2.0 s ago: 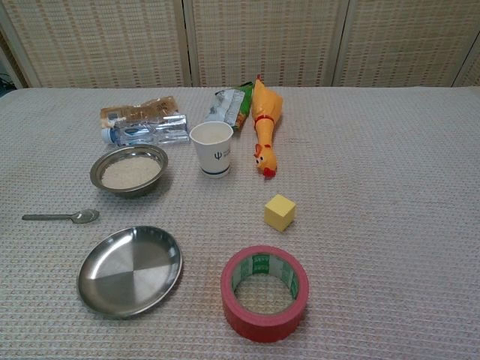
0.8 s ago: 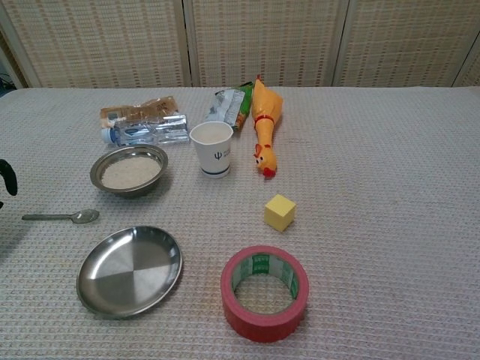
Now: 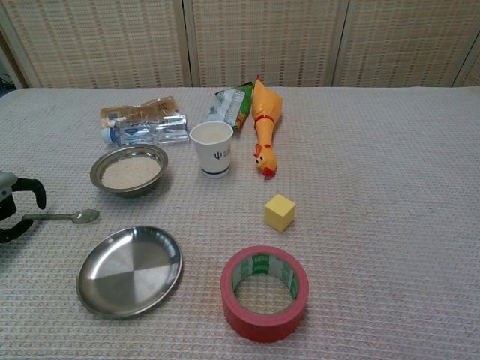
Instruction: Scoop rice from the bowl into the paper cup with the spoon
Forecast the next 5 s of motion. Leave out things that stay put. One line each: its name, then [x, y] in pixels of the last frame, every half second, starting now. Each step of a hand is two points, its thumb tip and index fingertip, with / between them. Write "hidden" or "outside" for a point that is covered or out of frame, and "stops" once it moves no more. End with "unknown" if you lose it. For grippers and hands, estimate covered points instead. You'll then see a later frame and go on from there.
metal spoon: [66, 217] [66, 217] [63, 219] [49, 191] [49, 159] [85, 153] [96, 155] [107, 160] [107, 169] [94, 166] [101, 159]
left robot hand: [31, 221]/[42, 208] [41, 223]/[49, 214] [40, 220]/[43, 214] [24, 194]/[26, 186] [22, 159]/[24, 152] [54, 150]/[58, 143] [73, 151]/[77, 142] [84, 155]/[89, 148] [79, 168]/[84, 160] [67, 164]/[70, 156] [71, 153]/[74, 148]

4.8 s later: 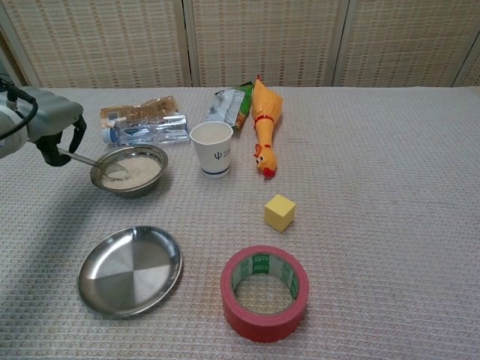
metal spoon: [97, 164] [106, 151] [119, 134] [146, 116] [172, 114] [182, 117] [189, 114] [188, 112] [177, 112] [148, 164] [145, 230]
left robot hand: [69, 158]/[71, 152] [75, 146]/[77, 141] [87, 128]/[89, 124] [116, 107]/[118, 104] [143, 104]/[145, 100] [156, 106]/[158, 101] [167, 102]/[170, 95] [165, 97]/[169, 90] [151, 101]/[155, 93] [113, 159]/[116, 152] [114, 224]/[117, 217]

